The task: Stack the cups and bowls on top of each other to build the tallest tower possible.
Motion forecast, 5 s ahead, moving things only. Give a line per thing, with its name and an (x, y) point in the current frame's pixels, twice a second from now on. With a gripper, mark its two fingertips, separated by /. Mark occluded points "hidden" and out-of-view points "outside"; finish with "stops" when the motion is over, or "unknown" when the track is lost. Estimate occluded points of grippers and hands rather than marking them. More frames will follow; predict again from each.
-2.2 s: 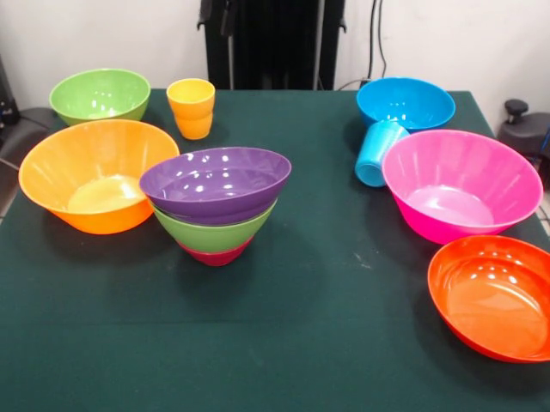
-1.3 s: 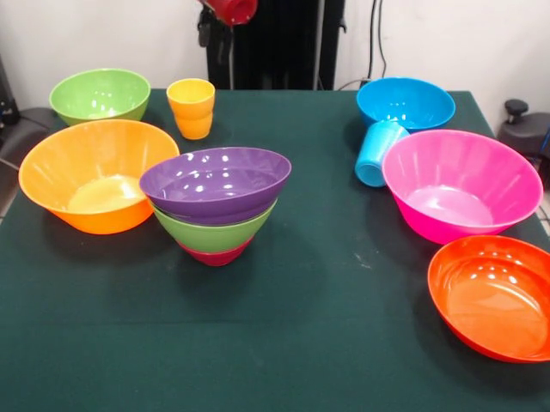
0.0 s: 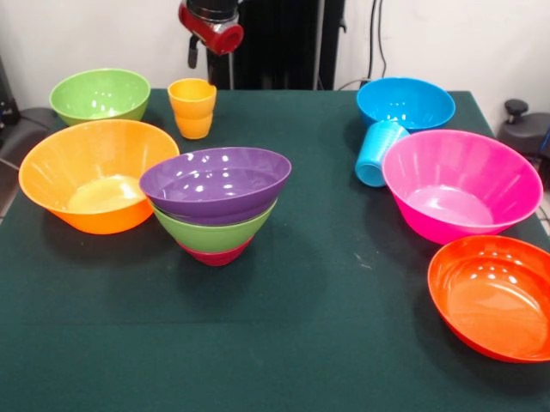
gripper: (210, 85)/(196, 72) (212, 85)/(196, 72) (220, 85)/(204, 73) (217, 85)/(201, 73) (205, 82)/(190, 69) (195, 77)/(178, 64) (188, 90)/(170, 79) (211, 106)/(191, 97) (224, 108)/(202, 101) (215, 101)/(193, 95) (219, 100)/(197, 95)

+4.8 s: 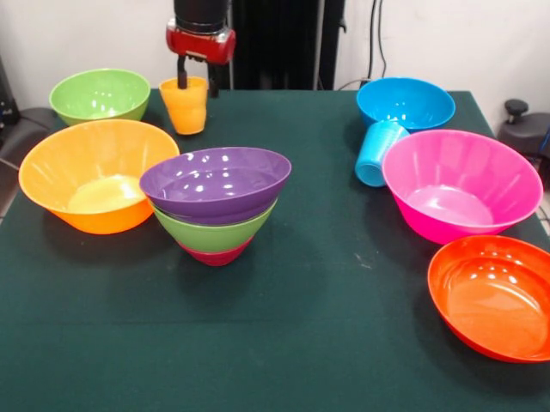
yellow cup: (186, 105) (198, 96) (199, 98) (187, 96) (173, 98) (160, 102) (155, 106) (160, 106) (164, 96) (168, 80) (164, 64)
glossy green bowl: (101, 100) (101, 100) (101, 100) (101, 100) (99, 101) (91, 102) (85, 103) stops
gripper: (212, 98)/(190, 93) (233, 105)/(211, 102) (238, 104)/(216, 101) (211, 89)/(189, 84) (184, 79)/(162, 70) (178, 93)/(156, 86) (183, 117)/(162, 113) (196, 117)/(174, 115) (190, 95)/(190, 95) (195, 79)/(195, 79) (187, 65)/(187, 65)

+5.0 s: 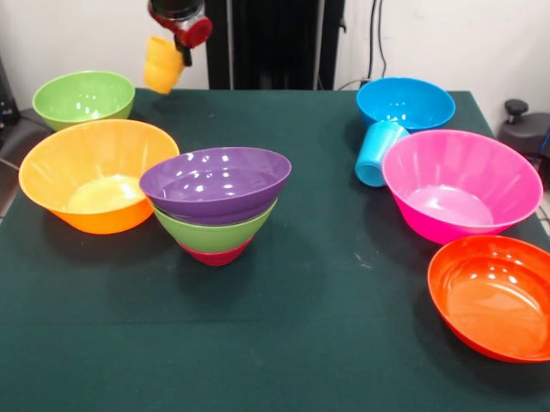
yellow cup: (164, 64) (188, 55) (204, 72) (205, 81) (205, 88) (207, 90) (212, 98) (220, 118) stops
gripper: (187, 65)/(187, 65) (210, 54)/(210, 54) (228, 66)/(228, 66) (229, 75)/(229, 75) (229, 81)/(229, 81) (231, 82)/(231, 82) (241, 89)/(234, 87) (254, 85)/(232, 77) (254, 86)/(232, 78) (253, 90)/(229, 83) (246, 85)/(220, 77)

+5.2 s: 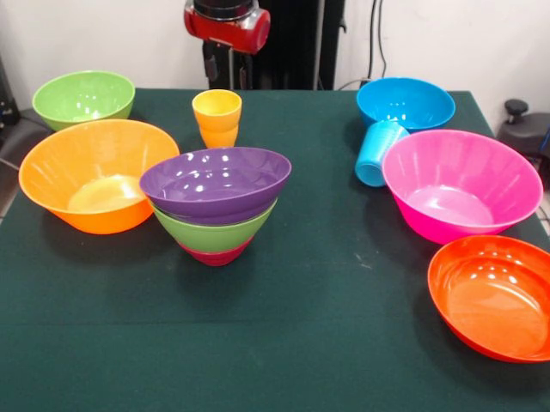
gripper: (244, 89)/(219, 81) (245, 115)/(219, 109) (248, 119)/(223, 113) (240, 119)/(216, 112) (247, 125)/(222, 119) (251, 127)/(226, 120) (252, 125)/(227, 117) (249, 123)/(225, 115) stops

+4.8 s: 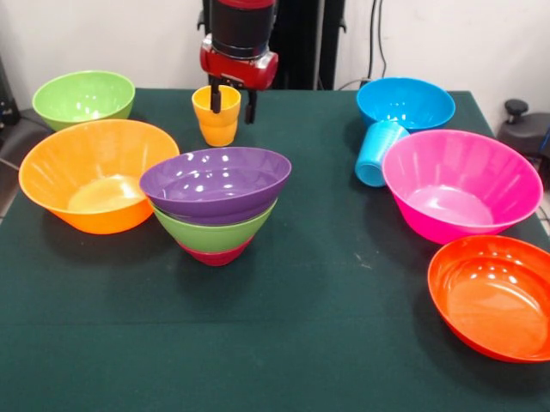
gripper: (247, 123)/(223, 115) (245, 123)/(221, 114) (249, 122)/(225, 113) (249, 121)/(225, 113) (248, 120)/(224, 111) (248, 119)/(224, 111) (242, 117)/(219, 107) (249, 114)/(226, 105) (254, 118)/(231, 109) (248, 122)/(238, 118) (237, 118)/(237, 118)

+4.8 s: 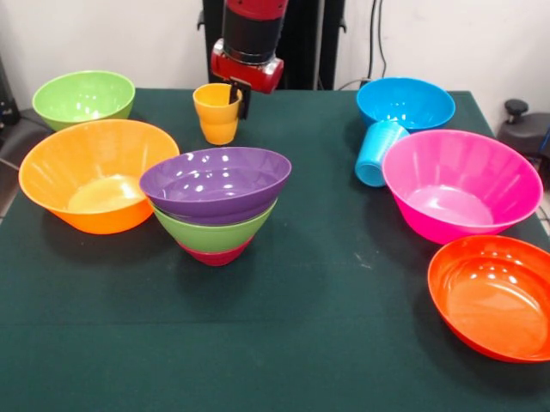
yellow cup: (218, 112) (206, 97) (188, 76) (169, 75) (160, 84) (160, 102) (176, 112) (193, 120) (195, 127) (194, 134) (192, 139)
gripper: (240, 119)/(240, 119) (231, 110)/(231, 110) (219, 78)/(219, 78) (192, 82)/(192, 82) (182, 89)/(182, 89) (185, 108)/(185, 108) (193, 120)/(193, 120) (216, 128)/(216, 128) (218, 134)/(218, 134) (218, 143)/(218, 143) (216, 148)/(216, 148)

